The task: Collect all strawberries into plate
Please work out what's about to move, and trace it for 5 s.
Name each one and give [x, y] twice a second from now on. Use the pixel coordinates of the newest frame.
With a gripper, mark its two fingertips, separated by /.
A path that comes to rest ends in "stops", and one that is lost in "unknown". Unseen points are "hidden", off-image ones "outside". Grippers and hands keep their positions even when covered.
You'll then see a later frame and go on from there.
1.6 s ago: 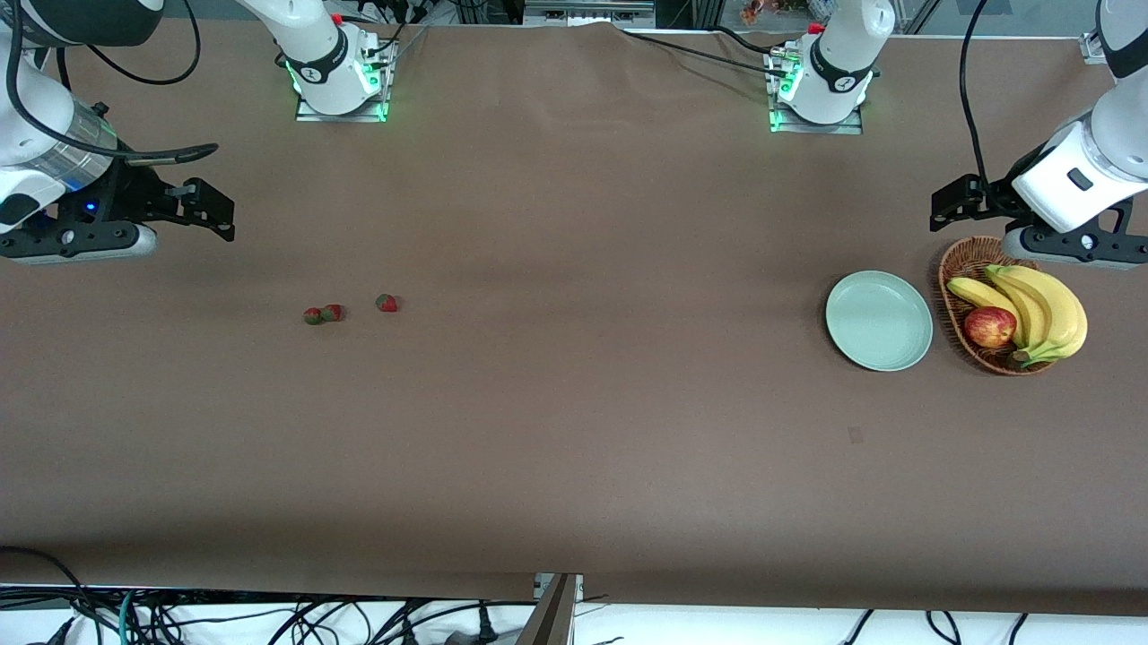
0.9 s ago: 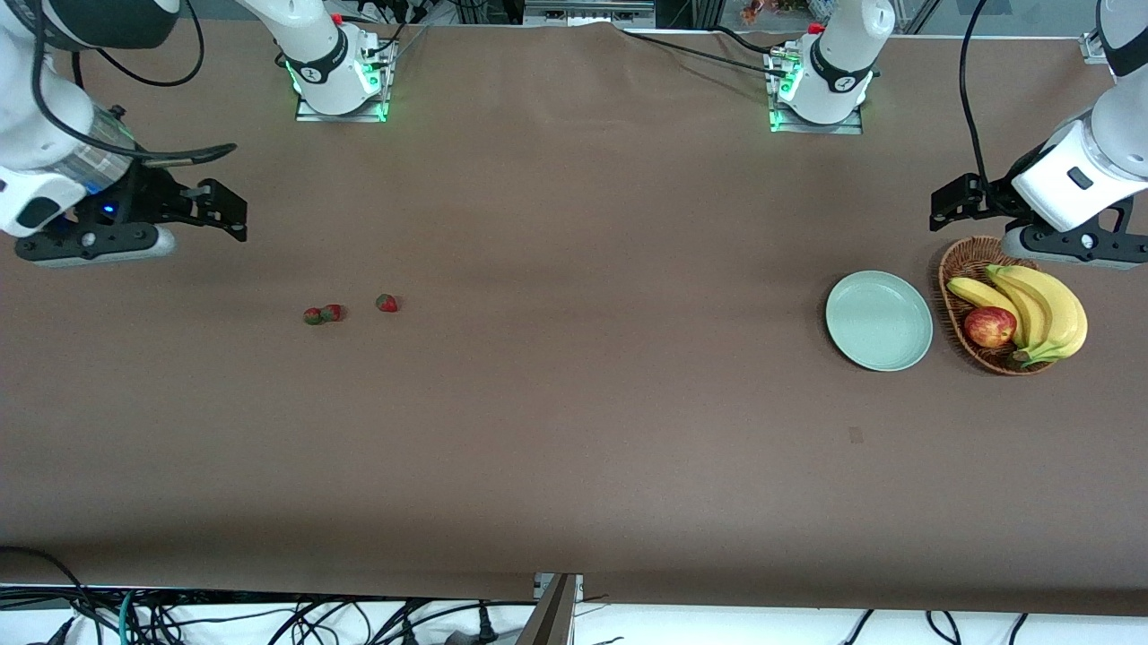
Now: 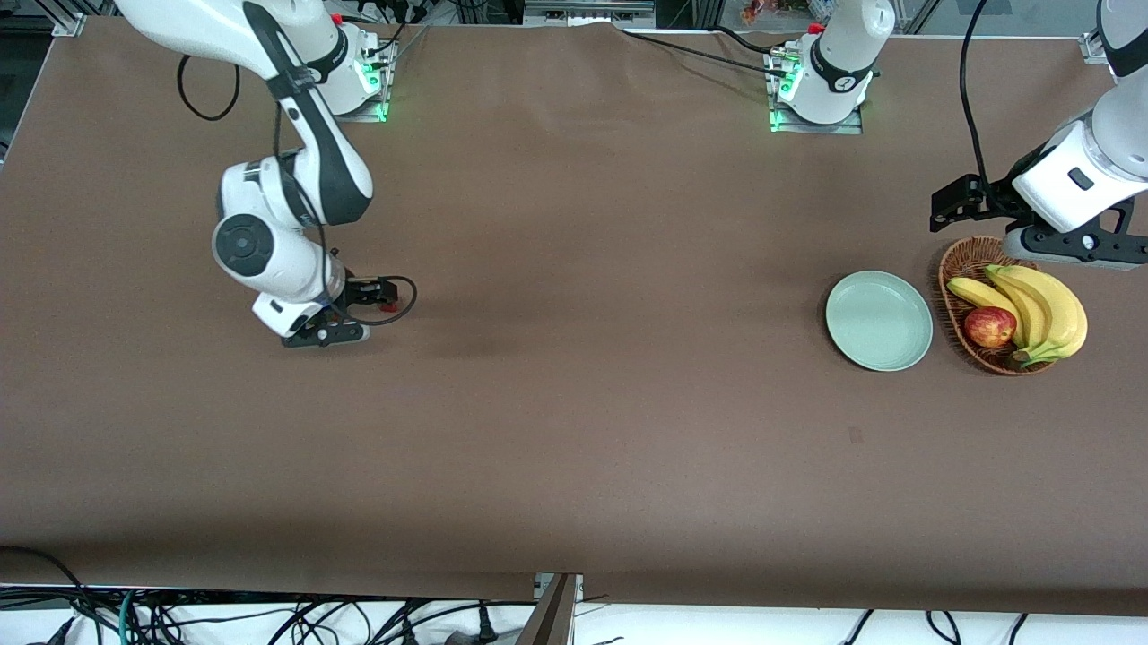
red strawberry: [387, 303] hidden hidden hidden hidden hidden hidden [721, 272] stops
robot's left gripper: [933, 225]/[1002, 233] [934, 225]/[1002, 233] [934, 225]/[1002, 233] [933, 225]/[1002, 234] [933, 226]/[1002, 234] [932, 226]/[1001, 234] [930, 229]/[998, 237] [915, 243]/[979, 251] [873, 272]/[930, 278] [750, 265]/[801, 263] [714, 252]/[759, 244]
robot's right gripper: [337, 308]/[385, 303] [357, 305]/[400, 300] [375, 308]/[402, 306] [398, 304]/[413, 303] [463, 314]/[479, 315] [613, 309]/[626, 314] [673, 281]/[689, 287] [628, 305]/[657, 319] [488, 319]/[527, 328] [346, 325]/[388, 324] [309, 307]/[348, 306]

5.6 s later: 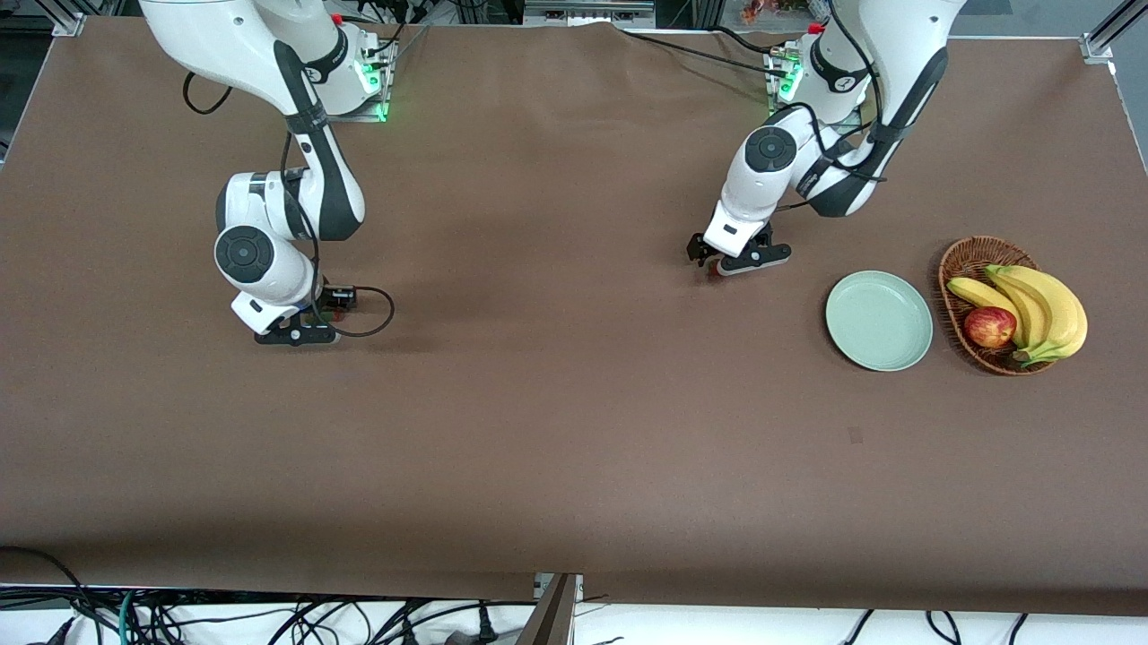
red strawberry: [717, 269] [717, 269] hidden hidden hidden hidden hidden [911, 317] hidden [911, 317] [911, 317]
robot's left gripper: [699, 262]/[741, 253] [706, 272]/[734, 265] [712, 276]/[727, 272] [742, 301]/[758, 295] [874, 314]/[892, 312] [896, 318]/[912, 319] [897, 318]/[917, 320] [907, 313]/[956, 317] [841, 312]/[890, 311] [714, 299]/[762, 295] [674, 301]/[720, 299]
robot's right gripper: [311, 307]/[344, 307] [312, 310]/[342, 310] [323, 312]/[340, 312] [328, 314]/[342, 313] [386, 317]/[400, 318] [544, 316]/[557, 320] [660, 299]/[671, 306] [634, 305]/[663, 324] [493, 312]/[535, 323] [329, 343]/[371, 339] [287, 330]/[325, 325]

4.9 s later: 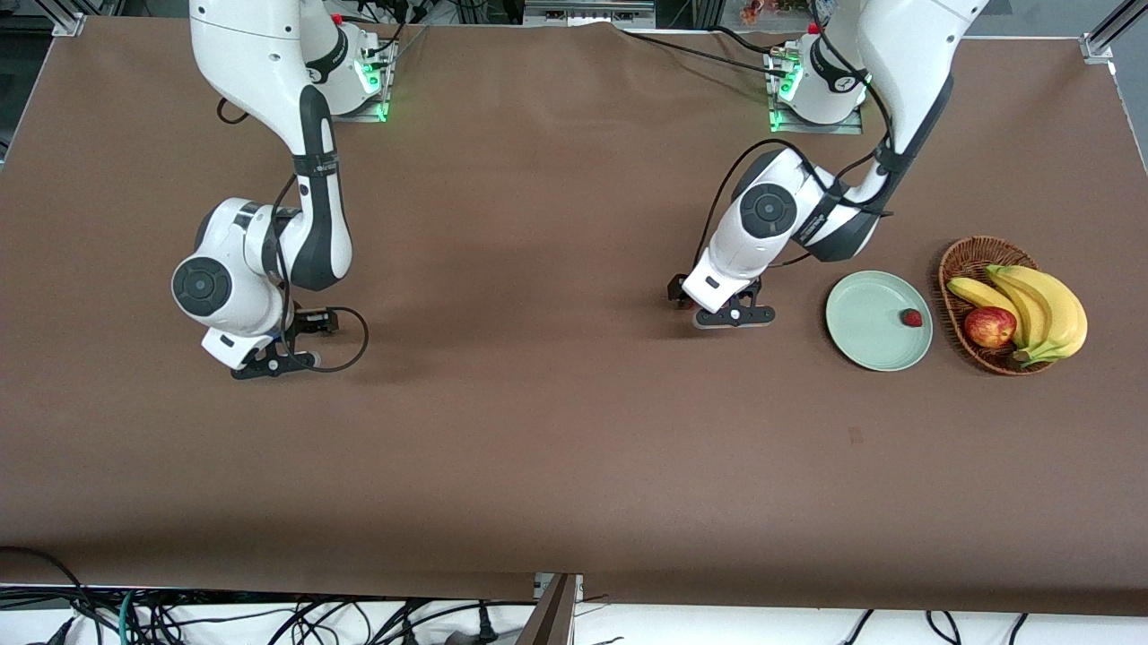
red strawberry: [685, 301] hidden hidden hidden hidden hidden [883, 322] [848, 322] hidden [841, 322] [841, 322]
robot's left gripper: [680, 301]/[726, 299] [663, 297]/[707, 297] [670, 298]/[694, 297] [684, 307]/[702, 305] [806, 316]/[826, 317] [892, 312]/[911, 315] [874, 315]/[897, 319] [863, 316]/[911, 321] [775, 303]/[824, 301] [676, 293]/[722, 286] [670, 303]/[713, 295]
robot's right gripper: [287, 335]/[326, 329] [299, 320]/[330, 316] [323, 320]/[338, 318] [415, 321]/[431, 321] [534, 311]/[549, 314] [636, 296]/[649, 302] [637, 294]/[664, 310] [540, 300]/[585, 320] [434, 310]/[487, 326] [277, 259]/[339, 267] [212, 201]/[277, 204]

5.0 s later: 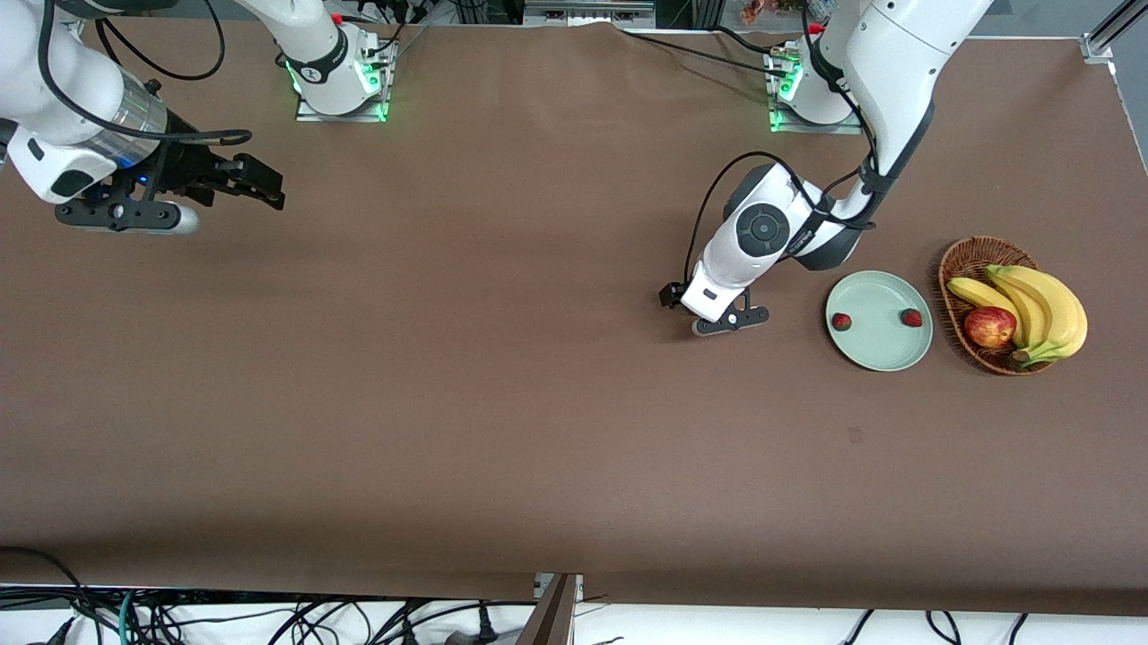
robot's left gripper: [670, 303]/[713, 295] [675, 303]/[706, 296] [683, 307]/[696, 304] [736, 321]/[750, 318] [861, 313]/[876, 313] [854, 311]/[868, 311] [846, 311]/[879, 312] [881, 289]/[933, 294] [906, 245]/[965, 255] [925, 215]/[989, 226] [932, 218]/[999, 228]
robot's right gripper: [214, 201]/[278, 205] [193, 209]/[261, 210] [177, 217]/[246, 216] [181, 234]/[250, 233] [180, 238]/[249, 237] [175, 238]/[244, 237] [169, 238]/[241, 236] [187, 238]/[259, 233] [178, 240]/[250, 237] stops

